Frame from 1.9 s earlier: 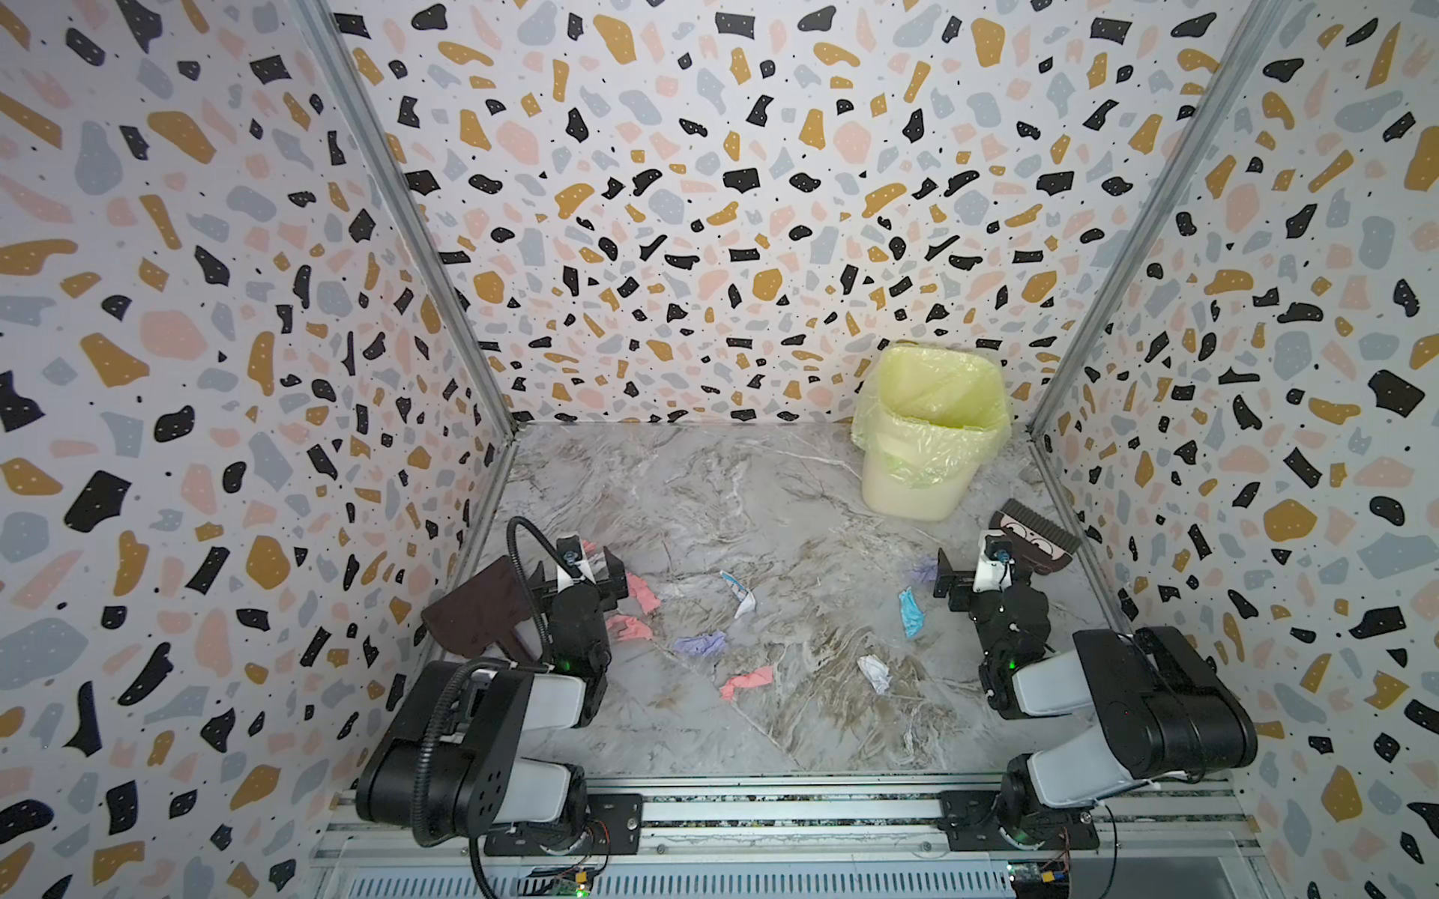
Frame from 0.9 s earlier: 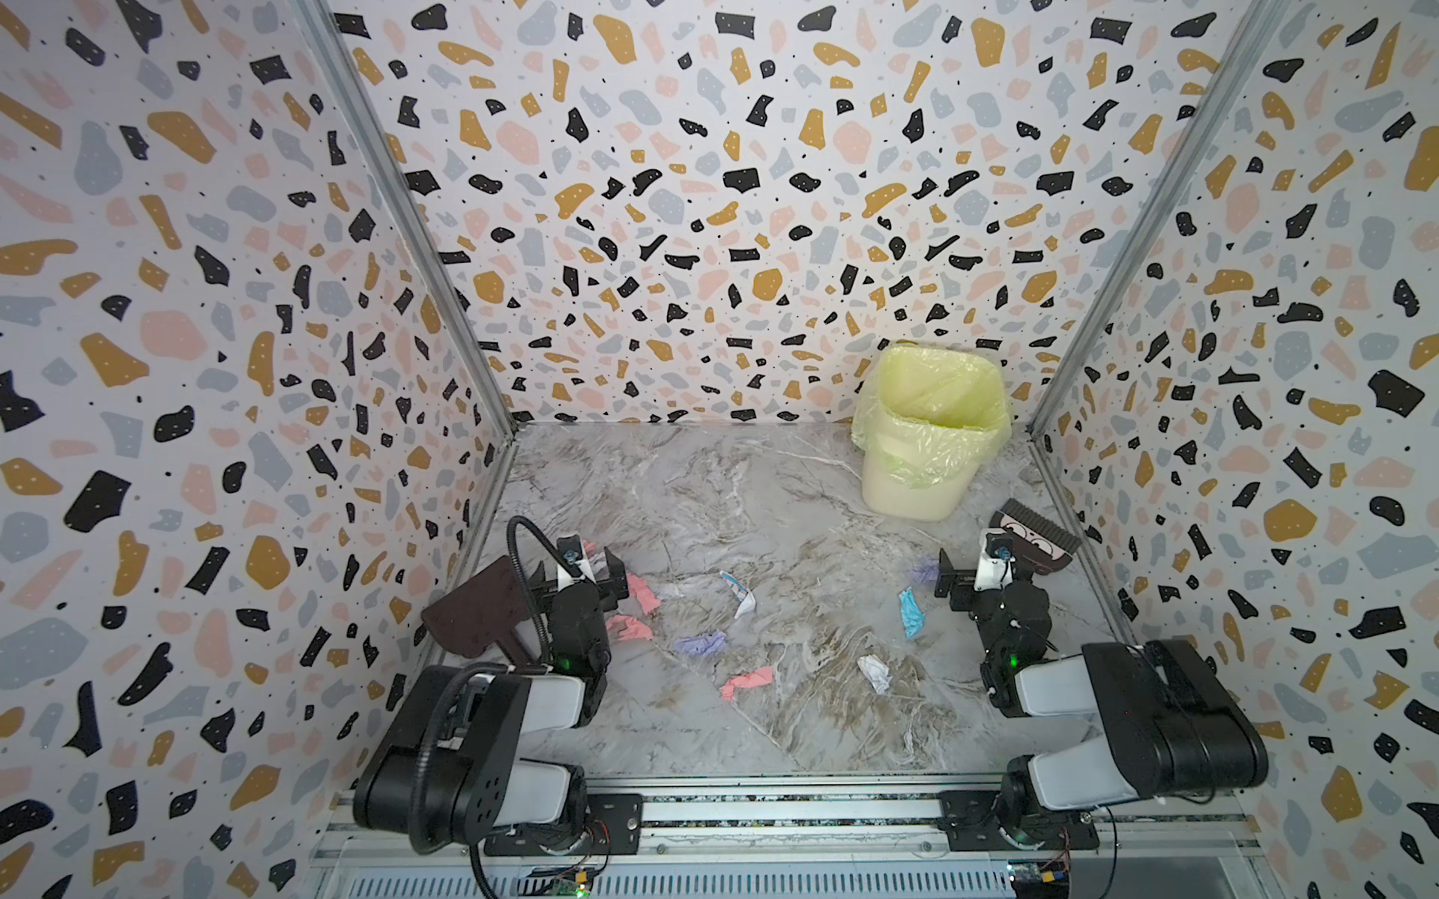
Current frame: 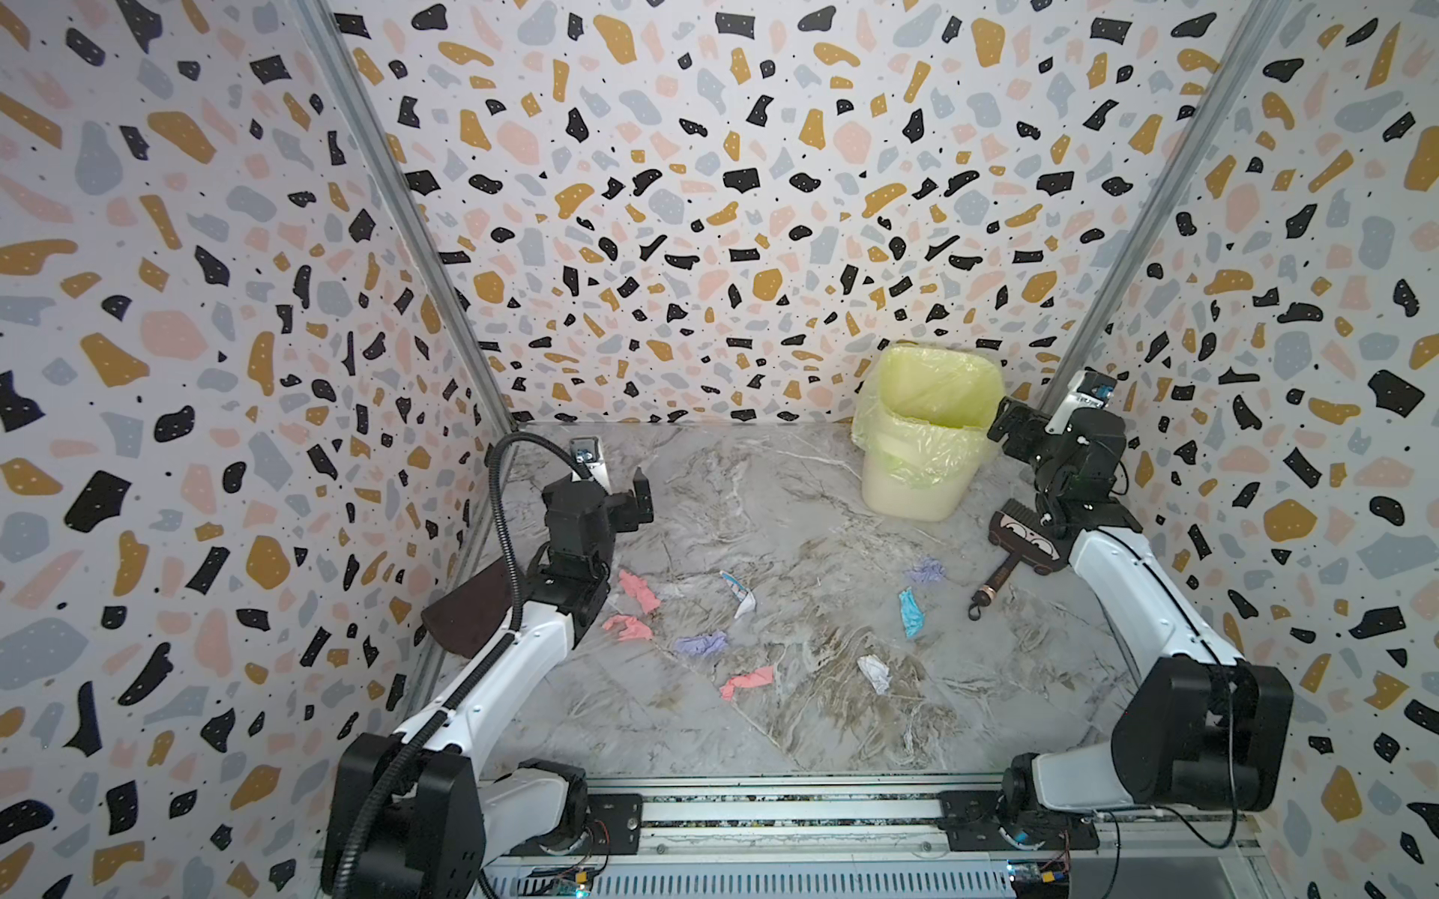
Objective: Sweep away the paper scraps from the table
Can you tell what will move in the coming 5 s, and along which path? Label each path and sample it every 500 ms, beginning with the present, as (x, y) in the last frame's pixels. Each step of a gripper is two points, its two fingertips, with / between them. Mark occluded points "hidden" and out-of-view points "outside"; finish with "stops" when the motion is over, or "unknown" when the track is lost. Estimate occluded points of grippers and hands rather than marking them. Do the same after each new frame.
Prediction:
bin with yellow liner: (929, 429) (929, 429) (929, 429) (929, 429) (920, 433) (893, 439) (853, 445) (802, 456) (757, 466) (737, 470) (735, 470)
robot's left gripper: (574, 477)/(637, 473) (580, 484)/(642, 480) (585, 486)/(646, 483) (586, 489)/(647, 487) (587, 486)/(648, 484) (588, 488)/(649, 487) (584, 491)/(646, 490) (580, 518)/(643, 517) (572, 541)/(635, 536) (569, 550)/(632, 544) (568, 554)/(631, 548)
robot's right gripper: (1014, 397)/(1064, 421) (1012, 392)/(1053, 417) (995, 391)/(1028, 410) (978, 400)/(1004, 412) (970, 405)/(990, 413) (941, 412)/(960, 418) (895, 413)/(913, 417) (840, 421)/(858, 421) (787, 427)/(804, 426) (766, 429)/(783, 427) (769, 427)/(798, 426)

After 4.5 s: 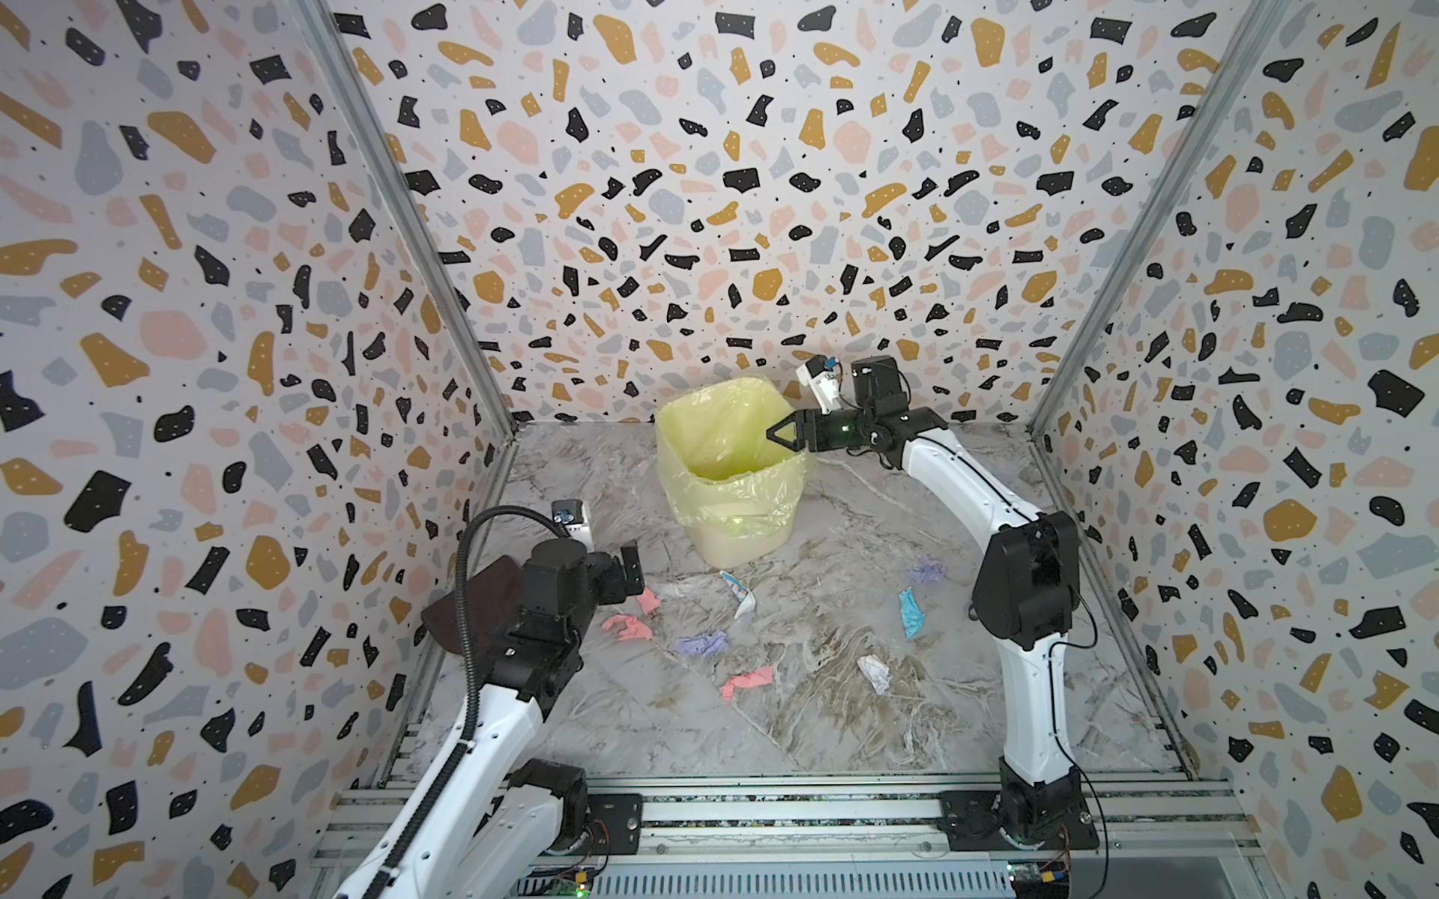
brown hand brush: (1025, 548) (1025, 548) (1025, 548) (1025, 548) (1025, 548) (1025, 548) (1025, 548) (1024, 548) (1030, 536) (1001, 461) (897, 423)
robot's left gripper: (569, 551)/(632, 545) (568, 554)/(631, 548) (564, 555)/(628, 549) (569, 556)/(632, 550) (582, 570)/(643, 564) (593, 573)/(653, 569) (595, 574)/(655, 571) (595, 577)/(656, 574) (588, 560)/(651, 556) (635, 499)/(699, 505) (734, 448)/(783, 454)
robot's right gripper: (766, 429)/(783, 427) (770, 426)/(798, 426) (794, 393)/(823, 393) (866, 423)/(913, 429) (950, 499)/(1002, 520) (988, 551)/(1027, 580) (987, 567)/(1011, 588) (992, 571)/(1000, 579) (1001, 568)/(1011, 576) (990, 505)/(1002, 511) (894, 490)/(908, 489)

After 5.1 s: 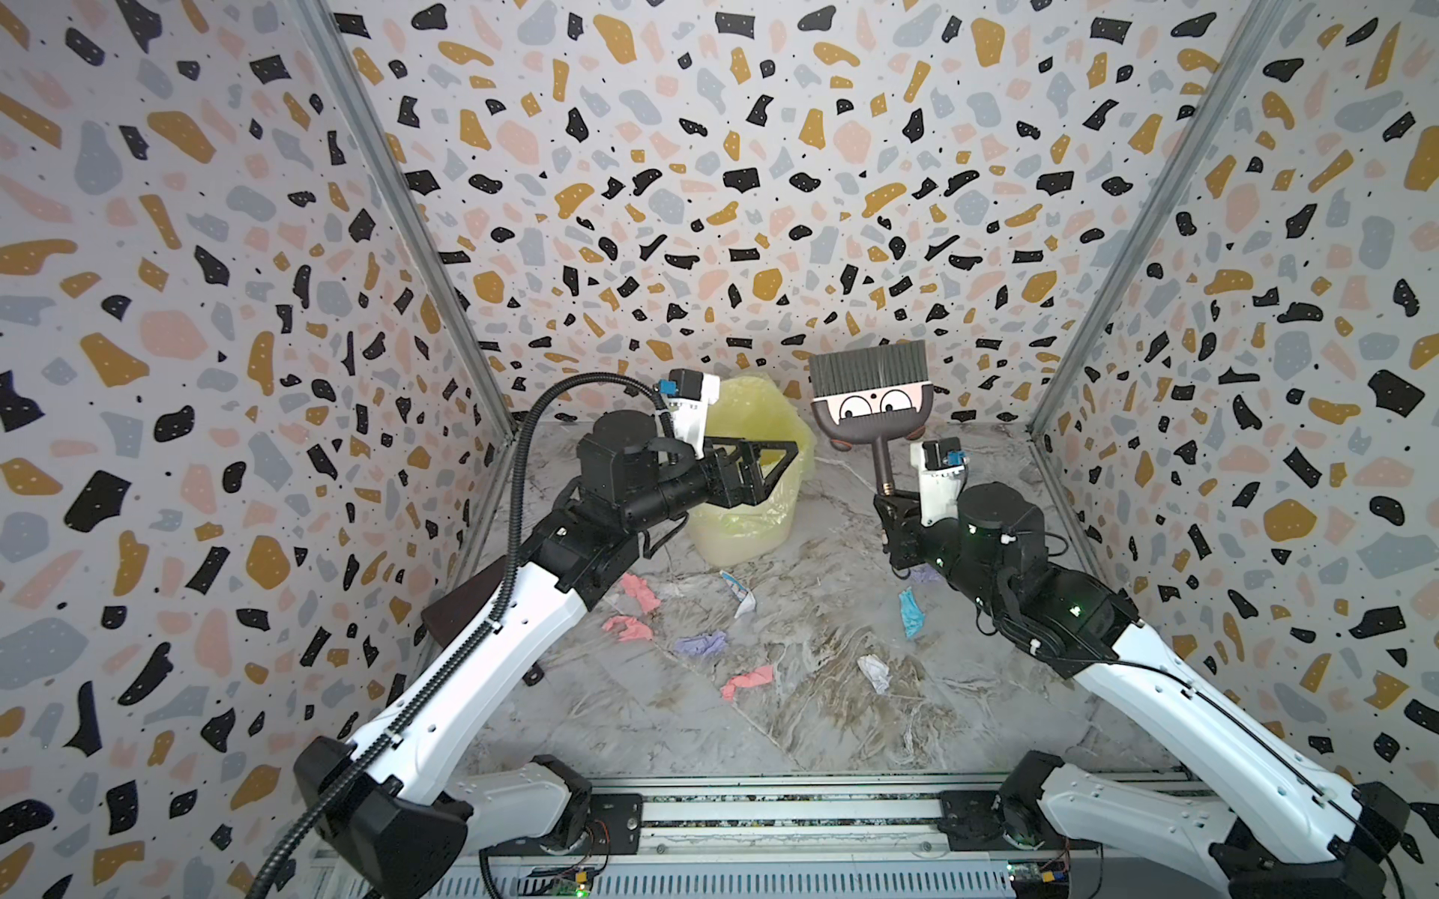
brown hand brush: (872, 418) (812, 423) (794, 426) (792, 421) (801, 410) (810, 400) (816, 396) (818, 396) (824, 396) (855, 391) (902, 397)
robot's left gripper: (749, 444)/(795, 450) (773, 438)/(805, 441) (788, 429)/(794, 429) (780, 407)/(784, 406) (799, 405)/(802, 404) (800, 404)/(802, 403) (807, 409)/(810, 408) (811, 409)/(813, 408) (809, 415)/(818, 413) (759, 428)/(796, 422) (565, 488)/(624, 452)
robot's right gripper: (878, 492)/(892, 490) (830, 501)/(844, 496) (817, 510)/(839, 499) (861, 510)/(890, 492) (903, 503)/(898, 480) (896, 498)/(889, 481) (897, 491)/(892, 482) (898, 489)/(895, 484) (899, 487)/(896, 482) (933, 479)/(931, 475) (968, 474)/(969, 473)

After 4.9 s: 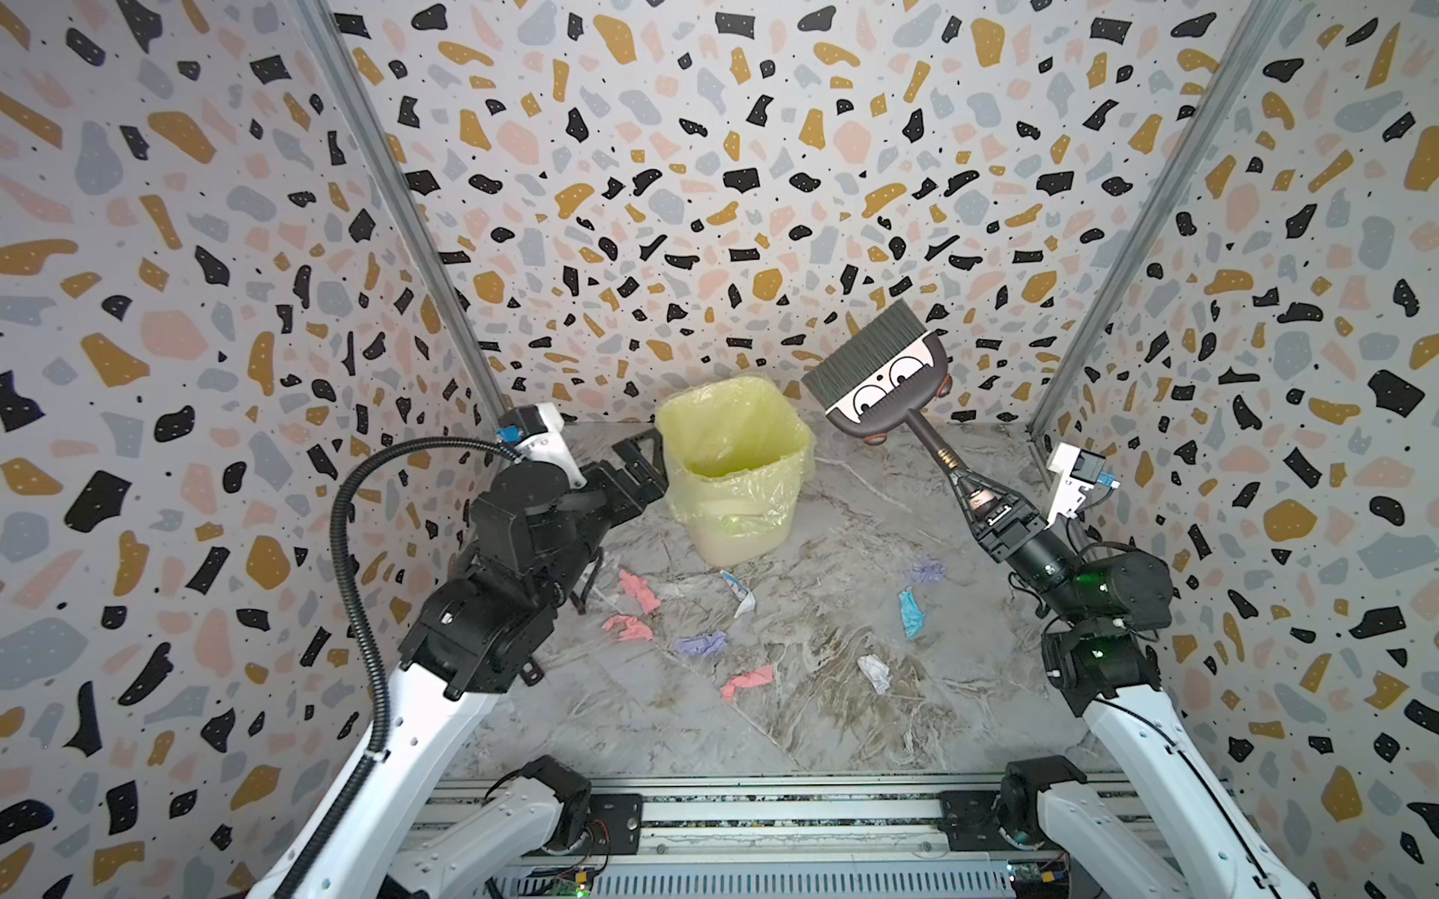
brown hand brush: (895, 391) (929, 418) (938, 443) (940, 443) (942, 438) stops
brown dustpan: (481, 614) (481, 614) (481, 614) (481, 614) (481, 614) (481, 614) (489, 610) (510, 595) (522, 586) (528, 581) (530, 535)
robot's left gripper: (602, 463)/(659, 434) (504, 591)/(560, 548) (483, 656)/(534, 608) (500, 667)/(540, 630) (509, 674)/(544, 642) (516, 668)/(538, 648) (522, 660)/(536, 647) (547, 646)/(561, 635) (551, 639)/(566, 628) stops
robot's right gripper: (962, 476)/(961, 474) (999, 484)/(1002, 485) (987, 494)/(991, 497) (989, 493)/(993, 496) stops

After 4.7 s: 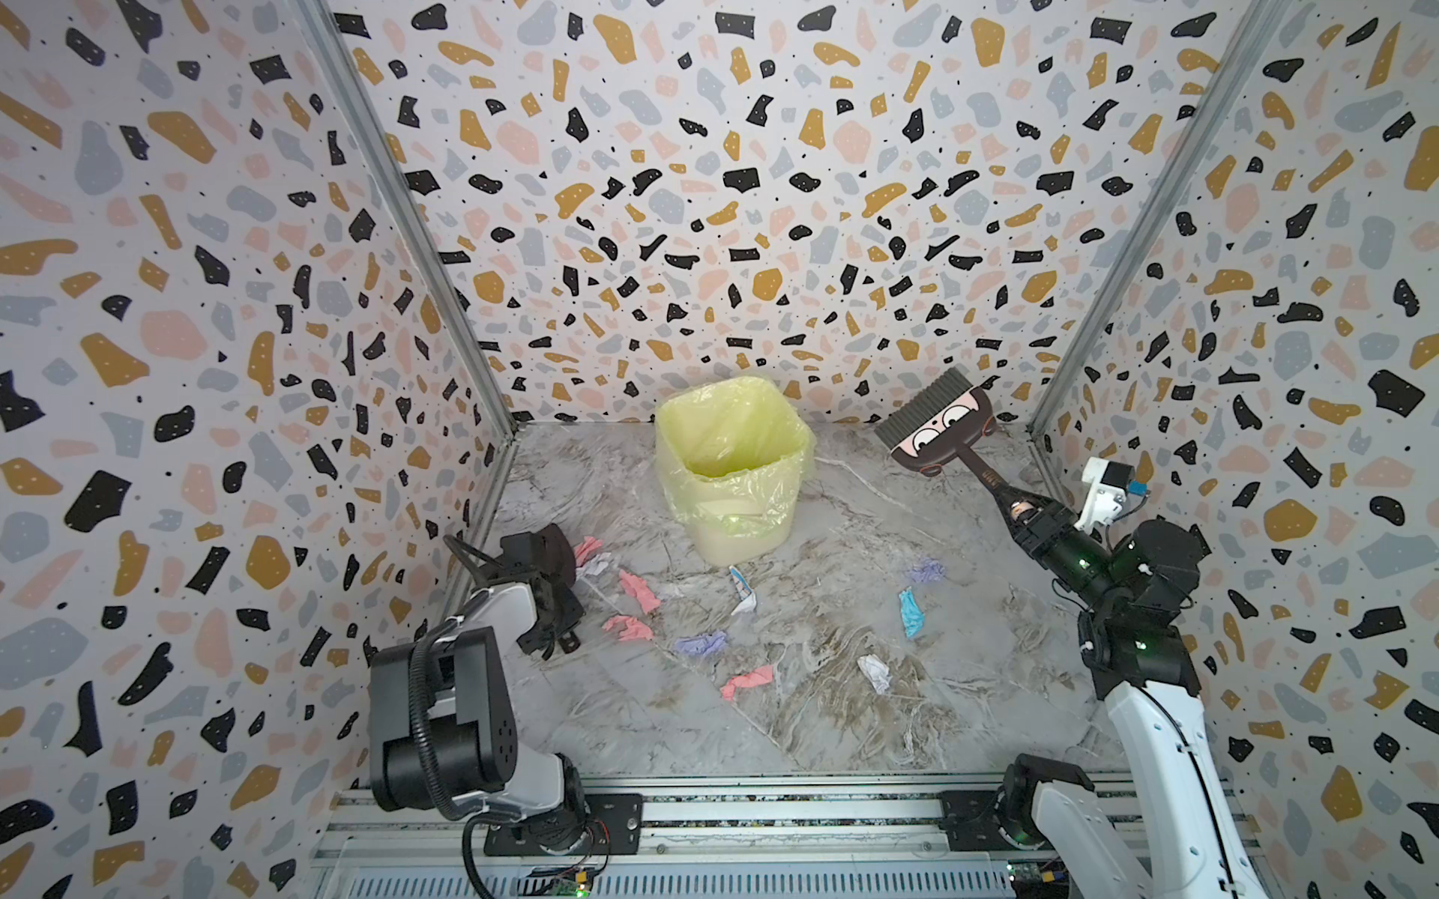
brown hand brush: (951, 436) (947, 430) (954, 425) (984, 443) (984, 506) (945, 556) (919, 592) (915, 610) (915, 618) (910, 620) (888, 634)
brown dustpan: (531, 580) (529, 506) (564, 434) (703, 412) (818, 524) (817, 650) (811, 692) (812, 710) (821, 715) stops
robot's left gripper: (555, 633)/(569, 623) (536, 595)/(551, 585) (567, 502)/(585, 497) (688, 478)/(708, 484) (760, 582)/(776, 595) (747, 691)/(759, 706) (740, 728)/(752, 745) (743, 739)/(754, 757) (760, 740)/(770, 757) stops
robot's right gripper: (1000, 488)/(1004, 492) (996, 488)/(1000, 492) (998, 464)/(1005, 468) (1032, 469)/(1043, 473) (1018, 520)/(1031, 523) (960, 562)/(973, 562) (929, 586)/(943, 584) (919, 606)/(932, 602) (917, 616)/(931, 613) (910, 616)/(923, 613) (895, 628)/(908, 624)

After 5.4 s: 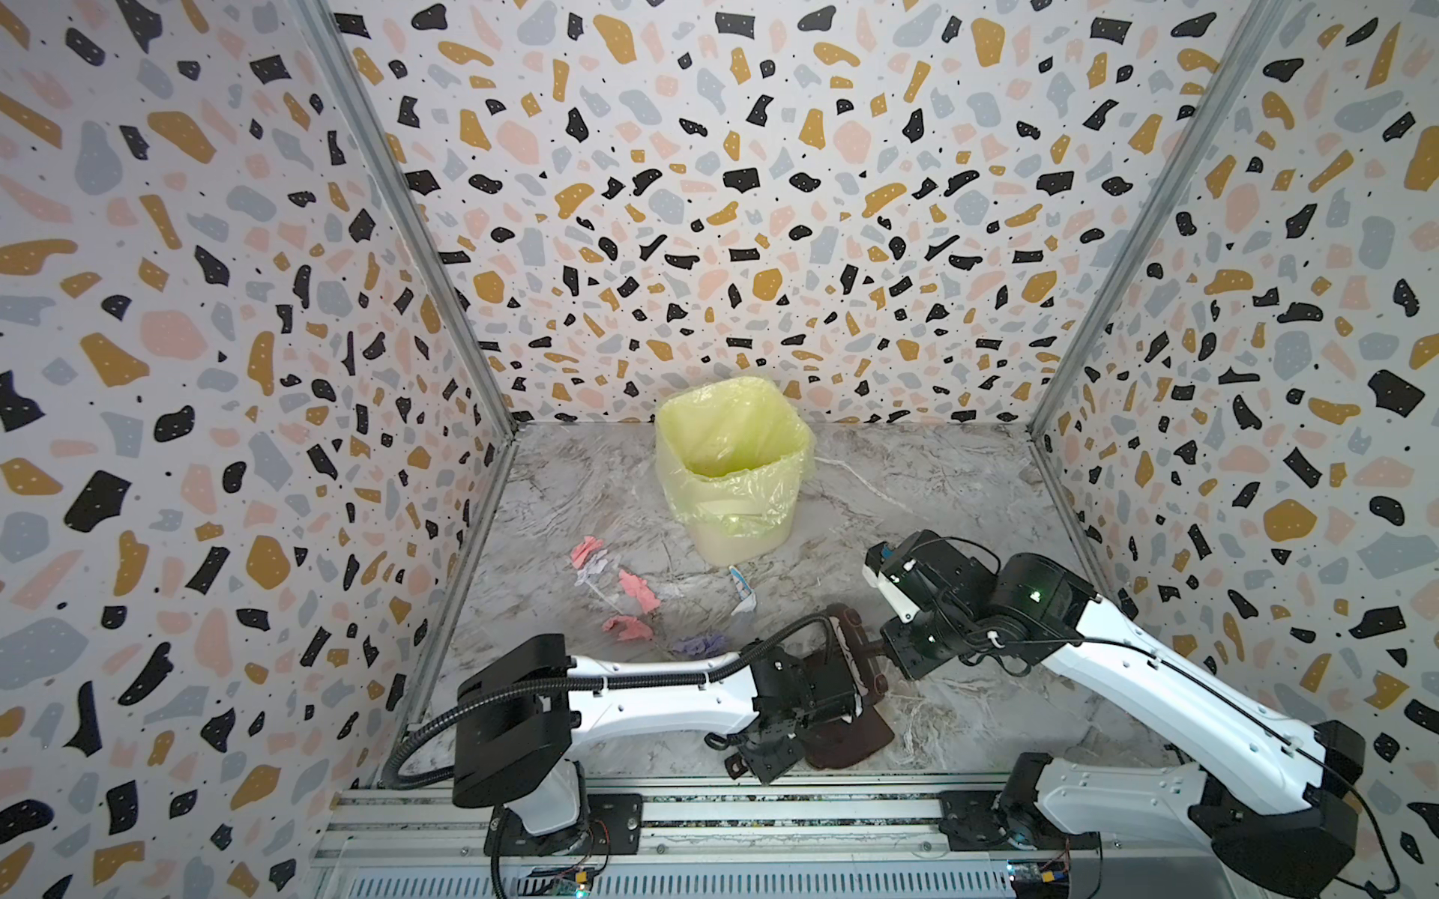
brown hand brush: (863, 650) (860, 646) (861, 643) (905, 590) (965, 528) (969, 537) (953, 546) (944, 548) (940, 562) (935, 568) (931, 575)
brown dustpan: (823, 717) (827, 712) (833, 704) (840, 675) (841, 623) (807, 533) (692, 458) (627, 414) (654, 414) (667, 417) (690, 414)
white paper scrap: (852, 710) (844, 720) (847, 717) (850, 673) (853, 611) (823, 555) (731, 488) (666, 432) (681, 432) (691, 439) (713, 441)
robot's left gripper: (755, 744)/(765, 761) (761, 742)/(771, 758) (767, 735)/(778, 751) (771, 718)/(782, 734) (776, 674)/(790, 689) (743, 602)/(761, 613) (655, 536)/(674, 542) (611, 482)/(630, 484) (627, 473)/(645, 477) (631, 471)/(648, 477) (636, 456)/(651, 466)
robot's right gripper: (869, 646)/(881, 640) (883, 631)/(895, 627) (882, 638)/(894, 633) (920, 591)/(933, 589) (998, 538)/(1013, 539) (994, 550)/(1007, 552) (984, 558)/(997, 560) (978, 561)/(989, 563) (978, 574)/(989, 576) (973, 577)/(985, 579) (971, 584)/(982, 587)

